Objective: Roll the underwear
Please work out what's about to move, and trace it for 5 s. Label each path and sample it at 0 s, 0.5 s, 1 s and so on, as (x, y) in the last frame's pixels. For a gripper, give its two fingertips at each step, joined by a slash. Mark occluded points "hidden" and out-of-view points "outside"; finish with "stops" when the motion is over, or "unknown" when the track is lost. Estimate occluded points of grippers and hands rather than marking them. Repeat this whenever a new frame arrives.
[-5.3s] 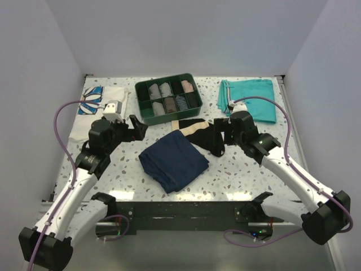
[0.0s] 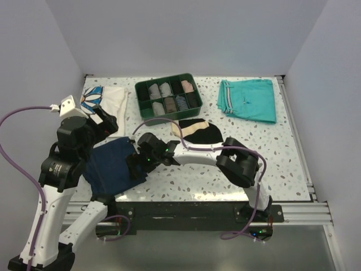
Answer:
folded navy cloth: (112, 167) (104, 167) (99, 166) (93, 165) stops
black underwear with beige waistband: (200, 135) (200, 135) (200, 135) (200, 135) (200, 135) (200, 135) (200, 135) (199, 135) (197, 142) (194, 155) (195, 160)
robot's left gripper: (95, 127)/(115, 117) (92, 126)/(112, 115) (90, 125)/(111, 114) (105, 117)/(126, 109) (129, 128)/(147, 124) (131, 133)/(149, 129) (132, 134)/(150, 131) (132, 135)/(150, 131) (131, 135)/(149, 131) (133, 133)/(151, 131) (137, 143)/(154, 141)
robot's right gripper: (131, 179)/(144, 170) (110, 182)/(123, 177) (111, 184)/(124, 178) (154, 146)/(171, 143) (203, 129)/(217, 131) (203, 124)/(211, 126) (202, 124)/(208, 125) (206, 124)/(206, 124) (204, 118)/(204, 118) (187, 171)/(189, 171) (189, 142)/(195, 141)

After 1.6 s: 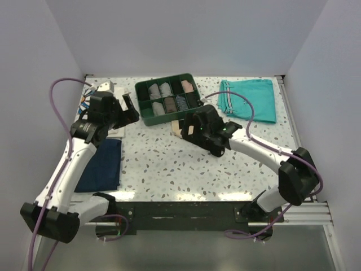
black underwear with beige waistband: (200, 135) (200, 135) (200, 135) (200, 135) (199, 135) (196, 146) (195, 158) stops
robot's left gripper: (119, 121)/(138, 114) (130, 129)/(148, 124) (131, 134)/(149, 130) (132, 135)/(150, 131) (132, 135)/(150, 131) (132, 134)/(150, 131) (132, 137)/(150, 134) (147, 149)/(164, 150) (173, 168)/(189, 172) (188, 174)/(202, 180) (187, 180)/(200, 186)
robot's right gripper: (181, 133)/(199, 134) (207, 130)/(219, 132) (203, 123)/(209, 124) (204, 125)/(208, 125) (206, 124)/(206, 124) (191, 131)/(191, 131) (184, 176)/(191, 172) (192, 139)/(196, 139) (188, 140)/(189, 140) (186, 141)/(188, 141) (194, 138)/(196, 138)

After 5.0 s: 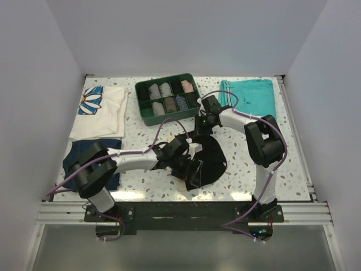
black underwear with beige waistband: (197, 160) (197, 167) (189, 170) (189, 170) (189, 170) (189, 170) (189, 170) (189, 170) (188, 170) (187, 159) (188, 149)
robot's left gripper: (187, 180)/(200, 186) (176, 178)/(191, 184) (161, 162)/(178, 167) (164, 153)/(180, 158) (153, 163)/(170, 166) (146, 163)/(159, 162) (150, 163)/(160, 162) (154, 163)/(158, 163) (156, 163)/(156, 163) (157, 145)/(157, 145) (154, 140)/(154, 140)
robot's right gripper: (194, 138)/(196, 138) (205, 151)/(206, 151) (209, 166)/(211, 167) (201, 145)/(205, 145) (198, 142)/(203, 143) (206, 137)/(211, 138) (205, 139)/(209, 139) (204, 139)/(208, 140) (205, 140)/(205, 140) (209, 131)/(209, 131) (219, 129)/(219, 129)

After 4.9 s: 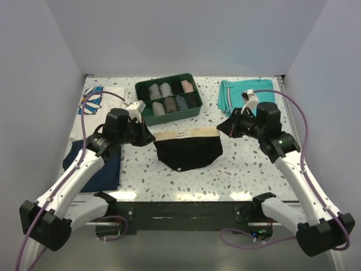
black underwear with beige waistband: (188, 148) (186, 160) (183, 162) (184, 153) (183, 151) (183, 151) (182, 152) (185, 159) (187, 164) stops
robot's left gripper: (155, 138)/(155, 138) (150, 147)/(150, 147) (156, 144)/(156, 144) (159, 136)/(159, 136) (142, 133)/(158, 134) (157, 145)/(166, 145) (160, 150)/(165, 149) (160, 158)/(165, 157) (159, 154)/(170, 154) (160, 146)/(169, 146) (161, 152)/(168, 151)
robot's right gripper: (218, 127)/(218, 127) (223, 143)/(223, 143) (213, 139)/(213, 139) (204, 124)/(204, 124) (205, 124)/(209, 125) (199, 137)/(199, 137) (194, 142)/(194, 142) (200, 153)/(200, 153) (204, 157)/(205, 157) (204, 151)/(204, 151) (203, 153)/(203, 153)

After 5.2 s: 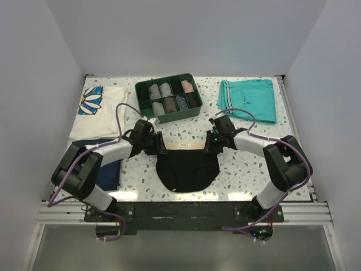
black underwear with beige waistband: (187, 165) (185, 162) (181, 160) (178, 160) stops
robot's left gripper: (161, 153)/(167, 152) (158, 150)/(165, 149) (150, 149)/(165, 148) (154, 133)/(170, 132) (164, 128)/(179, 128) (183, 130)/(200, 132) (193, 129)/(205, 132) (197, 134)/(205, 136) (200, 137)/(207, 138) stops
robot's right gripper: (203, 153)/(203, 153) (199, 147)/(200, 147) (196, 145)/(199, 145) (197, 135)/(212, 138) (202, 144)/(216, 147) (212, 147)/(228, 151) (215, 157)/(223, 161) (209, 155)/(213, 158) (208, 155)/(212, 158) (208, 156)/(211, 158) (207, 157)/(209, 158)

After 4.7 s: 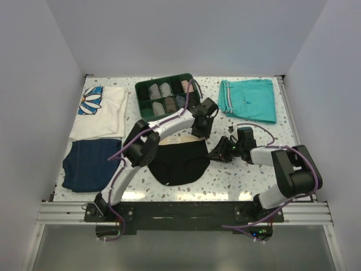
black underwear with beige waistband: (178, 160) (178, 159) (179, 159) (182, 159) (186, 157) (184, 157) (181, 157) (179, 157) (177, 158) stops
robot's left gripper: (200, 137)/(207, 138) (202, 138)/(205, 138) (204, 138)/(204, 138) (208, 139)/(208, 139) (213, 132)/(213, 132) (205, 134)/(205, 134) (192, 128)/(193, 128) (190, 127)/(190, 127) (174, 135)/(174, 135) (167, 134)/(167, 134) (165, 137)/(166, 137)
robot's right gripper: (207, 156)/(210, 158) (207, 158)/(208, 159) (208, 159)/(208, 159) (211, 152)/(211, 152) (213, 158)/(213, 158) (203, 155)/(203, 155) (191, 154)/(191, 154) (187, 153)/(187, 153) (174, 160)/(174, 160) (167, 159)/(167, 159) (163, 159)/(163, 159)

